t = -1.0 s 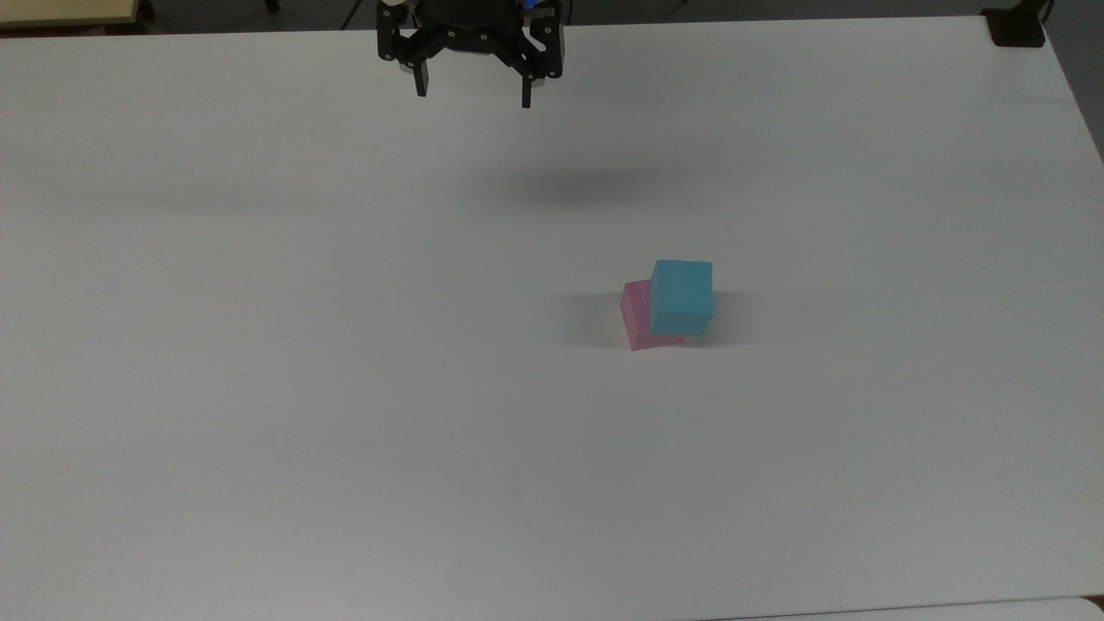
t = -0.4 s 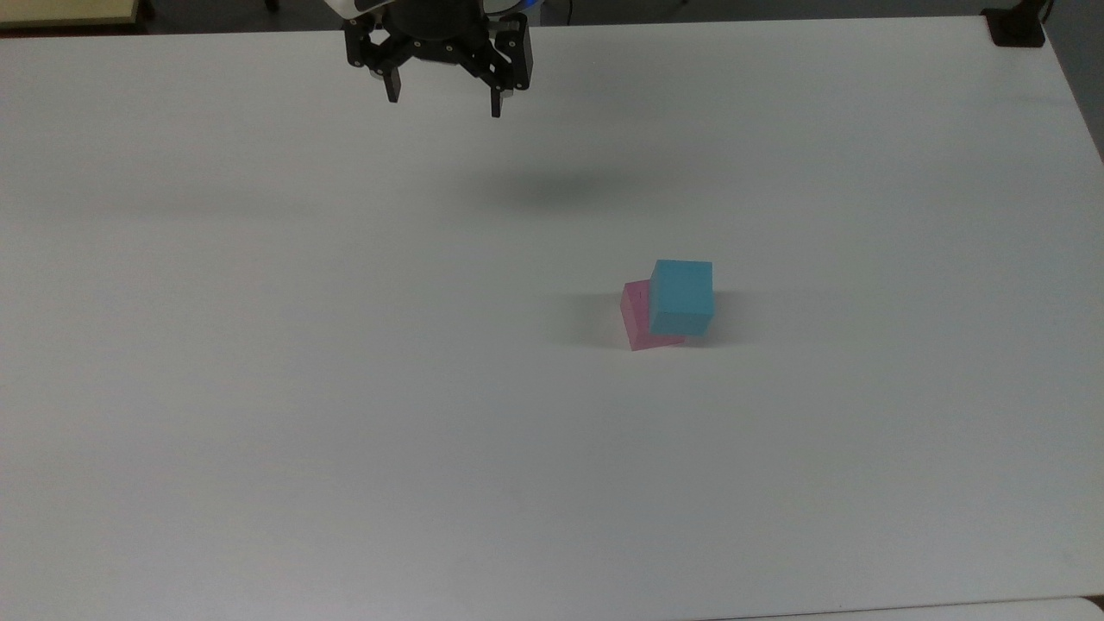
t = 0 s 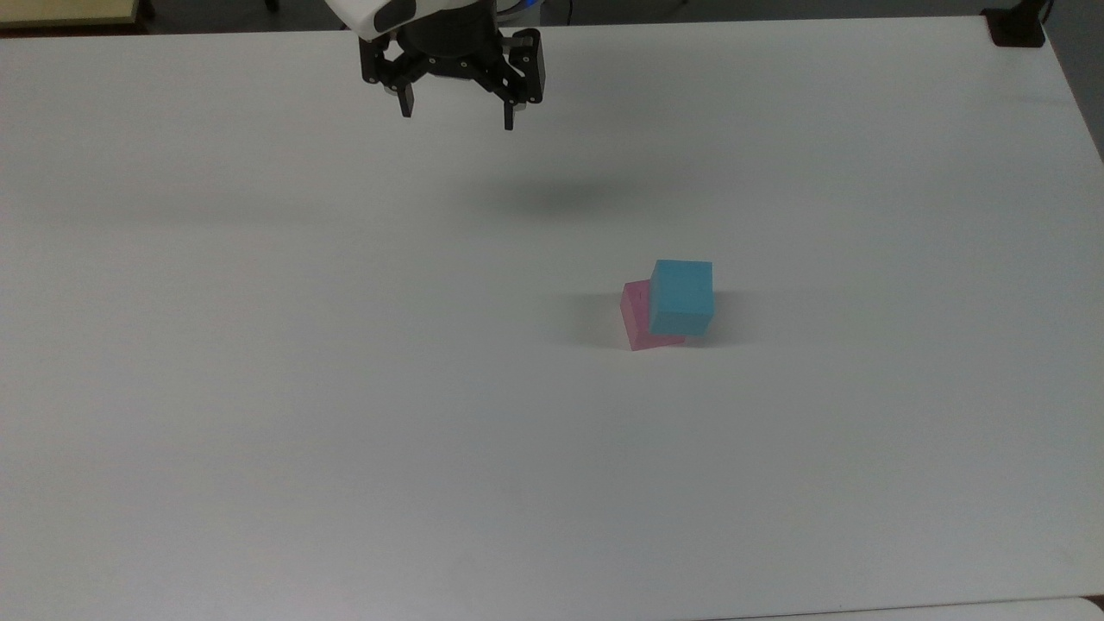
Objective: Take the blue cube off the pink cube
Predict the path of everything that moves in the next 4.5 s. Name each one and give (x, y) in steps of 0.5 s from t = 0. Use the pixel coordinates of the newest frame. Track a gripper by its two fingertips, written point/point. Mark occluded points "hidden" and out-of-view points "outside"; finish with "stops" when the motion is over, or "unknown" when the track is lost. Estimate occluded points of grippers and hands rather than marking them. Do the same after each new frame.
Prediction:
blue cube: (681, 298) (681, 298) (689, 301) (692, 307) (682, 301) (681, 300) (661, 302) (596, 303) (483, 330) (485, 336)
black robot gripper: (407, 116)/(509, 129) (517, 185)/(613, 200) (621, 261)/(711, 275) (637, 278)/(724, 293) (626, 259)/(717, 276) (631, 276)/(719, 293) (631, 290)/(690, 297) (565, 293)/(625, 298) (450, 317)/(513, 326) (438, 290)/(530, 305)

